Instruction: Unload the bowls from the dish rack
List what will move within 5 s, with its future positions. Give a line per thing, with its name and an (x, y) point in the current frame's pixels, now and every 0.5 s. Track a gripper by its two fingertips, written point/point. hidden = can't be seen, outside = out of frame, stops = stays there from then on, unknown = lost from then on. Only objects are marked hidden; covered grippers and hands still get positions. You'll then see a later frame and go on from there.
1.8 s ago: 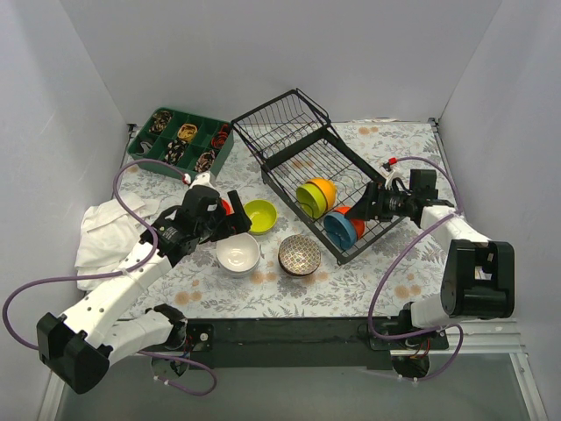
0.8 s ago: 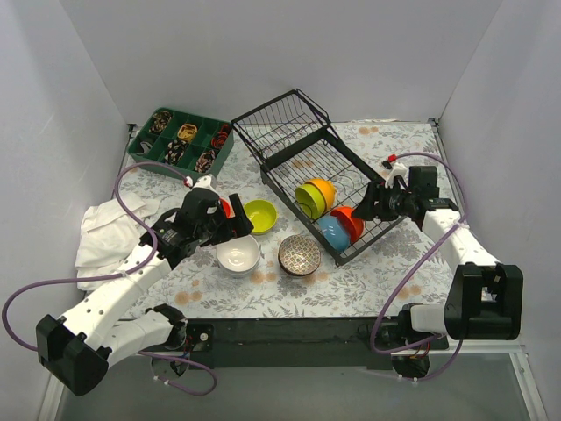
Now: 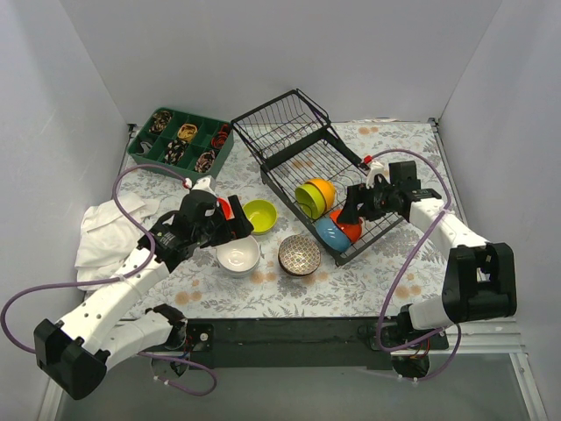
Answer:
red bowl: (345, 226) (345, 226) (346, 225) (347, 224) (348, 224) (352, 223) (354, 209) (328, 201) (306, 203) (294, 206) (248, 198)
robot's left gripper: (222, 234)/(252, 226) (222, 235)/(251, 227) (223, 235)/(252, 227) (222, 237)/(251, 229) (222, 237)/(251, 229) (224, 236)/(253, 228) (233, 233)/(261, 225) (257, 214)/(280, 208) (280, 207)/(298, 203) (287, 209)/(289, 208) (230, 203)/(233, 202)
robot's right gripper: (337, 219)/(355, 214) (337, 222)/(357, 213) (339, 226)/(360, 214) (339, 221)/(359, 212) (342, 221)/(358, 215) (345, 224)/(362, 217) (351, 205)/(371, 199) (328, 193)/(342, 191) (308, 200)/(317, 200) (304, 204)/(312, 204) (310, 209)/(326, 208)

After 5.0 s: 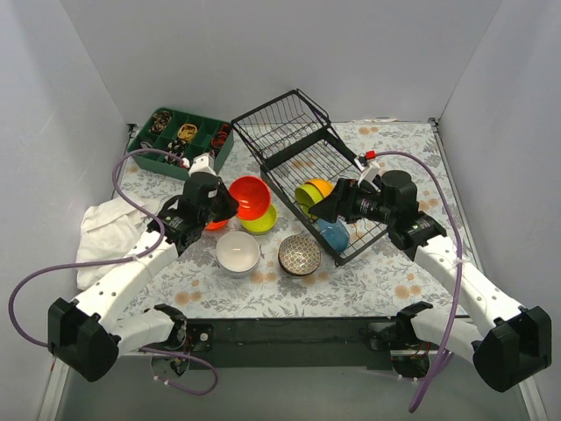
red bowl: (249, 197) (228, 201) (216, 205) (219, 210) stops
orange bowl: (321, 194) (321, 194) (321, 194) (321, 194) (321, 194) (321, 194) (320, 195) (319, 195) (320, 194) (328, 191) (333, 197)
robot's left gripper: (234, 203)/(237, 202) (200, 209)/(202, 208) (200, 214)/(203, 212) (195, 213)/(205, 207) (195, 213)/(211, 205) (194, 230)/(215, 218) (190, 242)/(214, 227) (190, 243)/(214, 228) (191, 242)/(215, 228) (195, 238)/(218, 225) (206, 233)/(228, 220)
robot's right gripper: (309, 209)/(325, 207) (313, 216)/(331, 213) (317, 221)/(336, 216) (323, 225)/(344, 218) (326, 229)/(349, 219) (328, 190)/(350, 184) (318, 195)/(335, 190) (316, 196)/(328, 191) (318, 194)/(331, 187) (324, 189)/(339, 183) (327, 192)/(344, 188)

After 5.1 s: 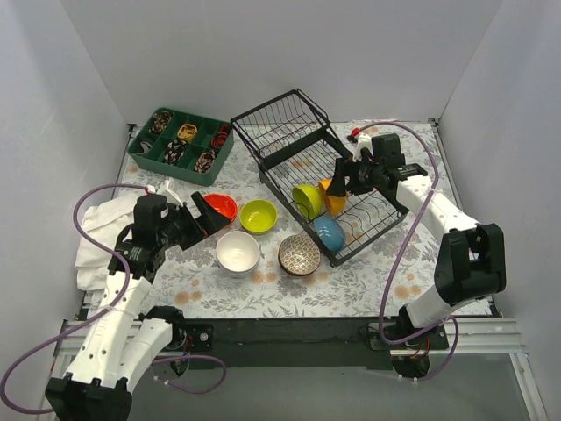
orange bowl: (333, 197) (331, 185) (312, 195) (304, 201) (299, 204) (262, 198) (213, 208) (189, 217) (182, 232) (178, 237) (177, 237)
robot's left gripper: (208, 232)/(229, 220) (225, 220)/(244, 208) (263, 212)/(283, 204) (281, 206)/(295, 200) (292, 208)/(293, 208) (248, 203)/(250, 202) (182, 221)/(183, 220) (173, 231)/(175, 230) (170, 254)/(171, 252) (165, 259)/(170, 251) (155, 251)/(172, 225)
robot's right gripper: (328, 191)/(344, 188) (328, 178)/(344, 177) (317, 182)/(328, 182) (313, 190)/(321, 191) (313, 193)/(320, 195) (315, 199)/(331, 197) (326, 207)/(347, 203) (328, 212)/(350, 207) (330, 219)/(352, 213) (327, 229)/(348, 222) (322, 232)/(345, 224)

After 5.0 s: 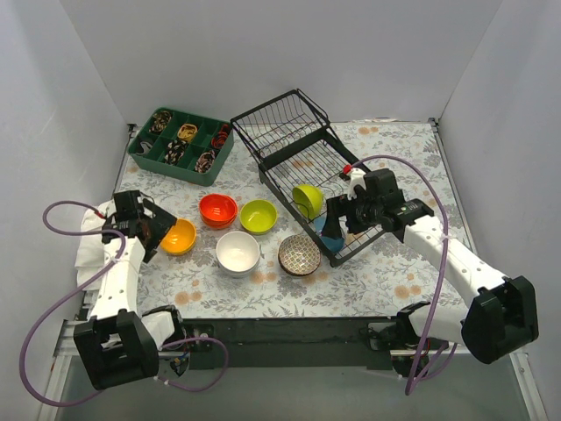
blue bowl: (329, 234) (329, 234) (330, 234) (334, 232) (335, 223) (305, 205) (285, 211) (283, 214) (251, 211) (193, 215) (177, 227)
robot's left gripper: (155, 251)/(172, 225) (174, 220)/(201, 202) (189, 217)/(215, 204) (203, 217)/(227, 205) (231, 215)/(254, 206) (261, 210)/(284, 207) (267, 214)/(285, 211) (272, 215)/(273, 215) (234, 217)/(236, 217) (176, 231)/(178, 230) (164, 246)/(165, 244)
robot's right gripper: (322, 232)/(345, 224) (315, 239)/(338, 229) (319, 235)/(338, 228) (324, 229)/(340, 223) (324, 220)/(340, 213) (304, 201)/(319, 196) (290, 204)/(300, 200) (290, 206)/(299, 203) (291, 214)/(309, 208) (299, 221)/(320, 212) (306, 226)/(328, 216)

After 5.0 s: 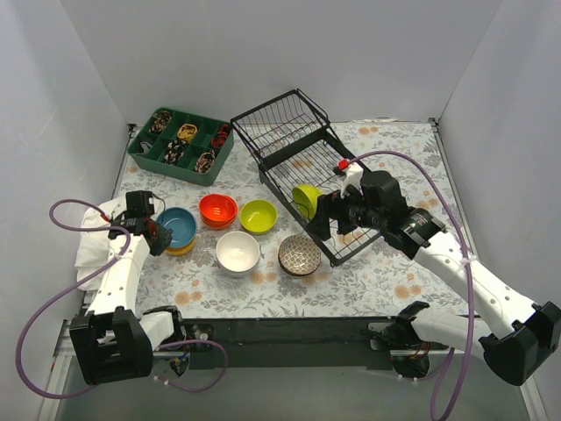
lime green bowl: (307, 202) (307, 202) (307, 202) (307, 202) (308, 202) (309, 199) (309, 185) (301, 193) (293, 205) (278, 204) (265, 205)
robot's left gripper: (164, 246)/(166, 244) (163, 250)/(168, 243) (167, 251)/(183, 230) (189, 245)/(211, 225) (196, 244)/(219, 228) (196, 237)/(219, 221) (213, 222)/(236, 209) (237, 203)/(259, 193) (270, 212)/(282, 208) (279, 210)/(281, 210) (242, 205)/(244, 204)
robot's right gripper: (307, 227)/(329, 215) (311, 231)/(333, 218) (313, 218)/(338, 207) (308, 198)/(329, 191) (301, 204)/(318, 197) (302, 200)/(317, 193) (309, 181)/(327, 174) (300, 197)/(312, 196) (299, 202)/(309, 203) (300, 205)/(309, 205) (316, 205)/(338, 202)

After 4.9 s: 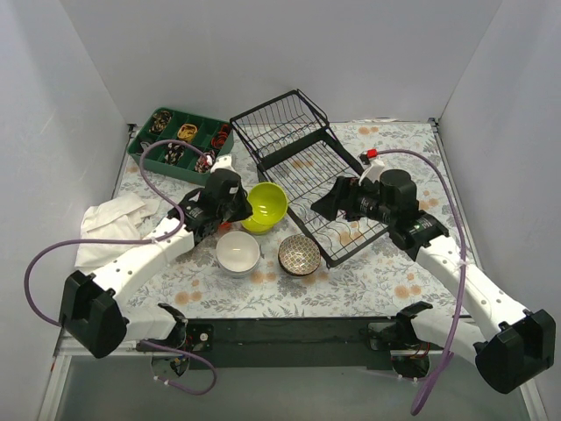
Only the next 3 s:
lime green bowl: (266, 203) (261, 210) stops
robot's left gripper: (248, 207)/(249, 206) (240, 211)/(242, 211) (228, 210)/(253, 205) (190, 188)/(224, 177) (117, 218)/(149, 205) (115, 242)/(145, 229) (120, 243)/(149, 229)
robot's right gripper: (312, 205)/(333, 203) (326, 210)/(351, 206) (327, 206)/(353, 201) (360, 166)/(389, 167) (412, 184)/(450, 186) (422, 210)/(461, 214) (419, 211)/(457, 215)

